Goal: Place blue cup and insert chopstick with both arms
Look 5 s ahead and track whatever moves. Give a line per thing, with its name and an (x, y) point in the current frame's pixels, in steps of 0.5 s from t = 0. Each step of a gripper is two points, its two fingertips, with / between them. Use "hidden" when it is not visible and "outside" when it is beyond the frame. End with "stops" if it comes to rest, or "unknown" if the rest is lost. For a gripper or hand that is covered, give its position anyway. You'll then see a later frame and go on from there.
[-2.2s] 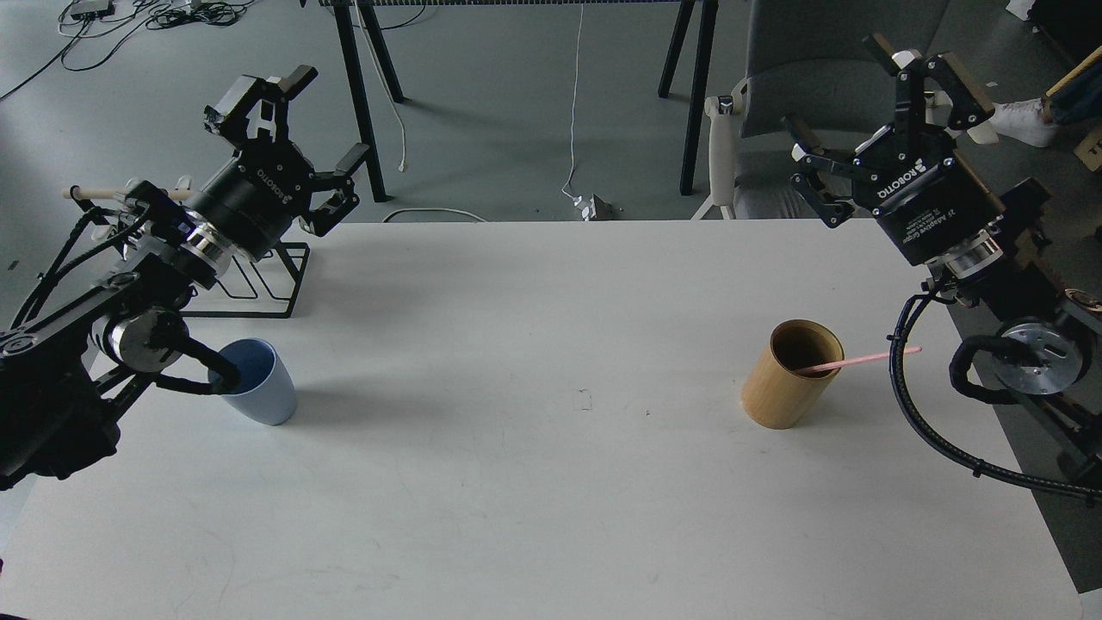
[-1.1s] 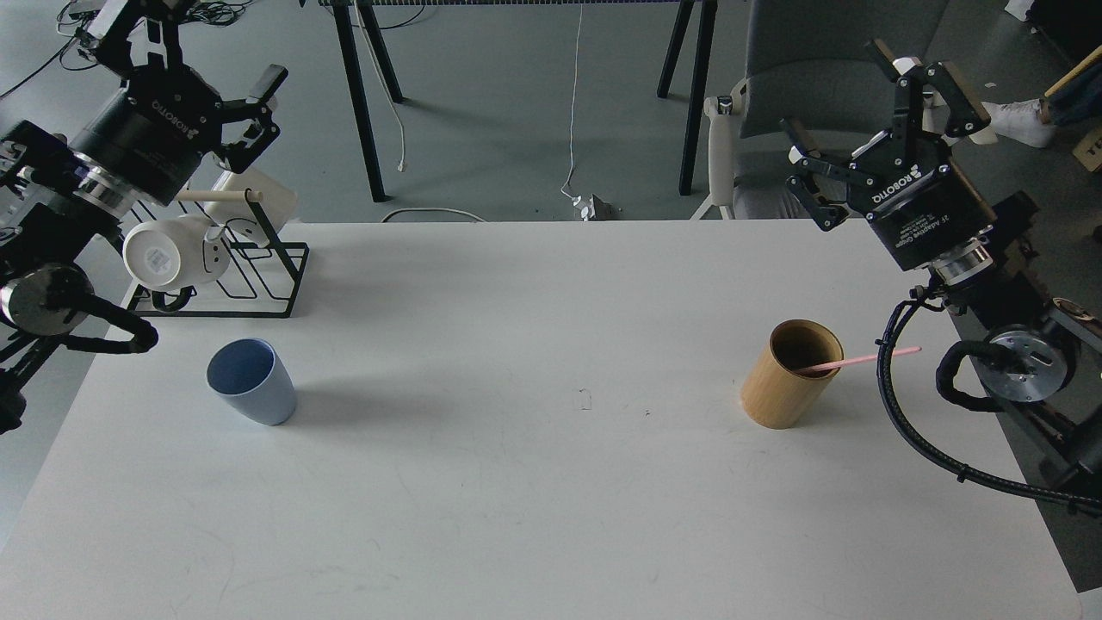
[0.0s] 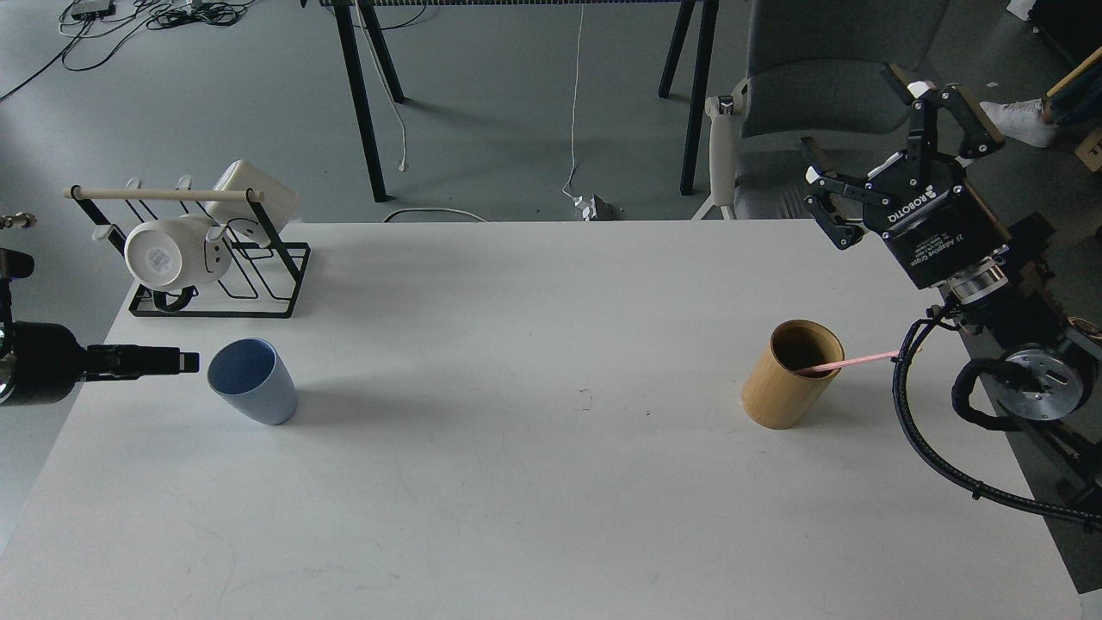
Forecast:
blue cup: (253, 381) (253, 381) (253, 381) (253, 381) (253, 381) (264, 376) (317, 331) (436, 297) (568, 309) (585, 325) (571, 342)
robot's left gripper: (179, 364)/(117, 366) (208, 364)/(148, 365) (236, 360)/(183, 361) (242, 356)/(209, 356) (240, 356)/(213, 355) (228, 357)/(228, 357) (247, 345)/(247, 345) (401, 235)/(401, 234) (549, 273)/(549, 273) (565, 283)/(565, 282) (550, 308)/(549, 308)
robot's right gripper: (888, 66)/(810, 133) (888, 83)/(813, 148) (894, 80)/(817, 145) (908, 88)/(830, 151) (908, 93)/(831, 155) (909, 96)/(832, 158) (909, 101)/(833, 163) (996, 36)/(902, 97) (1011, 46)/(915, 105) (1005, 62)/(911, 119) (999, 68)/(908, 124)

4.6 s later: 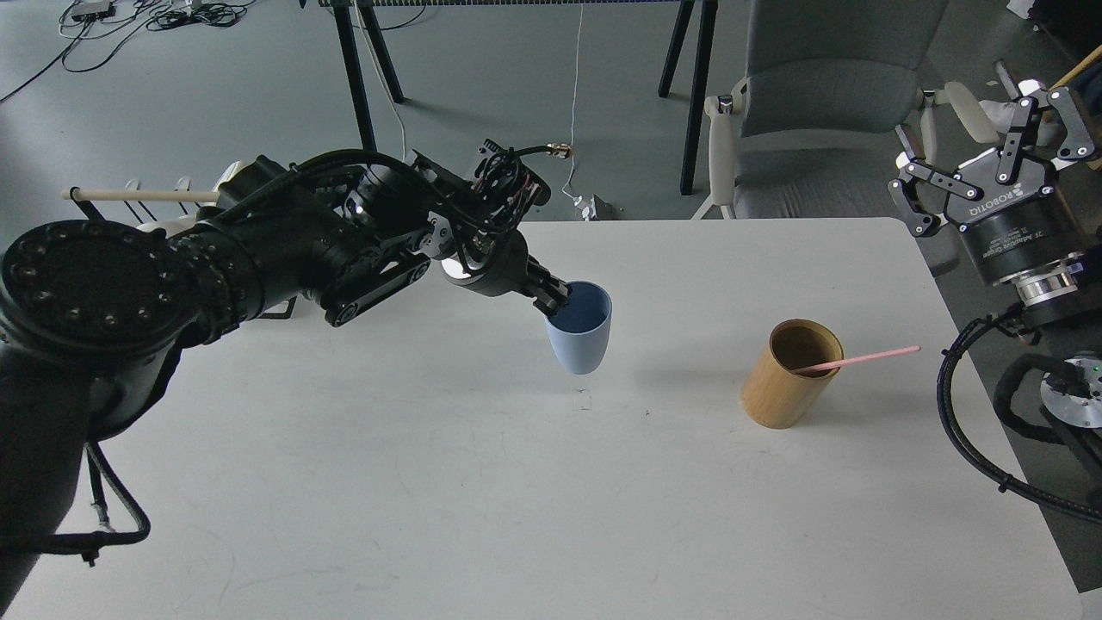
blue cup: (579, 327) (571, 344) (563, 360) stops
robot's left gripper: (561, 284)/(561, 283) (549, 311)/(548, 310) (543, 324)/(539, 320) (551, 333)/(534, 316) (570, 278)/(528, 282) (445, 150)/(454, 201) (314, 72)/(363, 131) (318, 81)/(366, 140) (316, 86)/(364, 145) (315, 96)/(361, 155) (310, 100)/(357, 158)
robot's right gripper: (1004, 62)/(911, 119) (999, 69)/(907, 125) (999, 69)/(907, 125) (997, 70)/(905, 126) (1048, 27)/(955, 98) (1016, 34)/(1020, 73) (922, 230)/(964, 232) (877, 321)/(917, 318) (870, 343)/(901, 341) (864, 342)/(885, 340) (861, 338)/(869, 337)

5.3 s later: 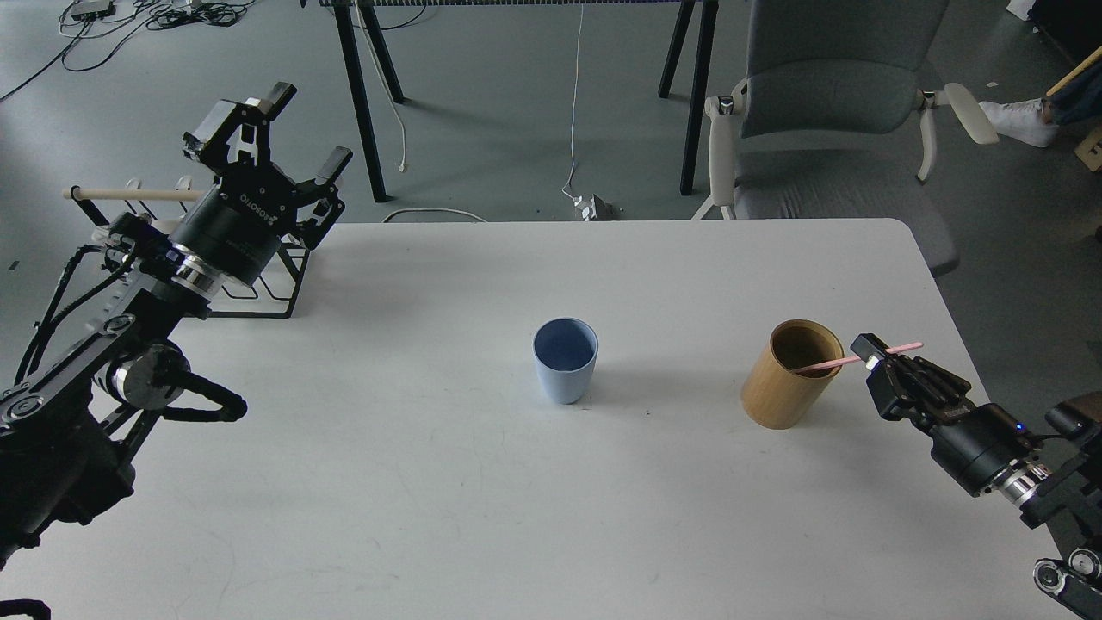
pink chopstick: (840, 362) (857, 326) (914, 211) (830, 198) (724, 242) (656, 278) (644, 291) (630, 275) (598, 303) (584, 352) (589, 355)
robot's left gripper: (309, 100)/(356, 159) (309, 104)/(356, 163) (309, 113)/(355, 171) (302, 125)/(347, 182) (295, 135)/(339, 191) (296, 137)/(339, 193) (298, 144)/(341, 200) (298, 145)/(341, 201) (293, 149)/(336, 205) (293, 150)/(336, 206) (294, 140)/(338, 197)
robot's right gripper: (864, 336)/(866, 336) (887, 301)/(887, 301) (951, 174)/(951, 174) (739, 170)/(739, 170) (658, 181)/(658, 181) (660, 240)/(660, 240) (645, 254)/(645, 254) (635, 236)/(635, 236) (600, 264)/(603, 260) (581, 291)/(613, 255) (661, 54)/(687, 72)

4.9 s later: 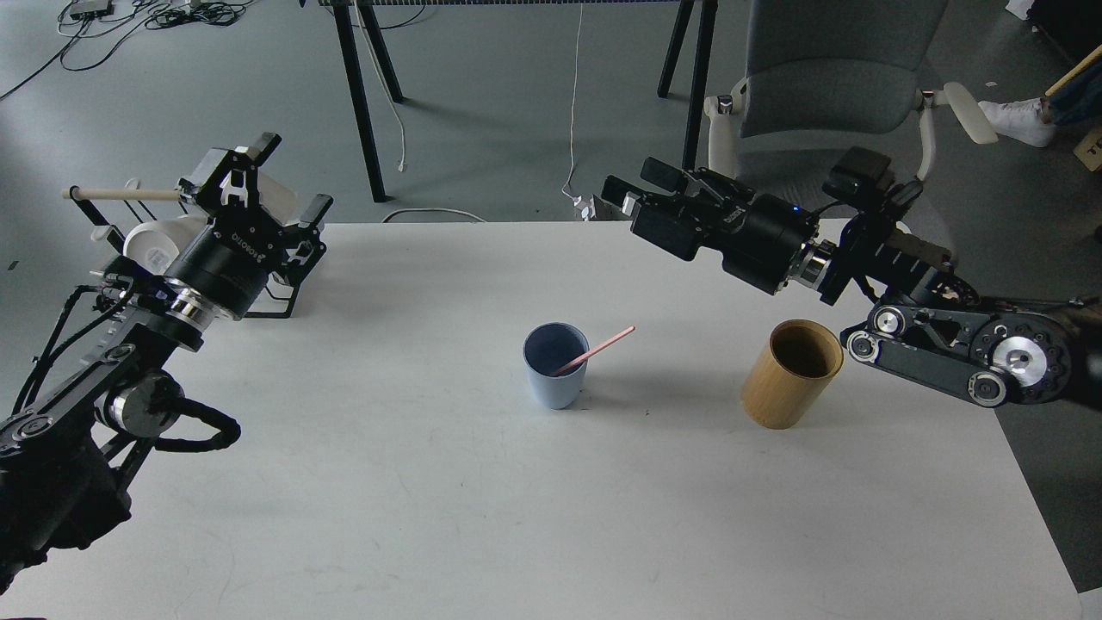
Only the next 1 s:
robot's left gripper: (293, 147)/(336, 203) (288, 128)/(334, 185) (260, 117)/(309, 175)
robot's right gripper: (613, 161)/(649, 148) outside/(758, 54) (769, 57)/(696, 134)

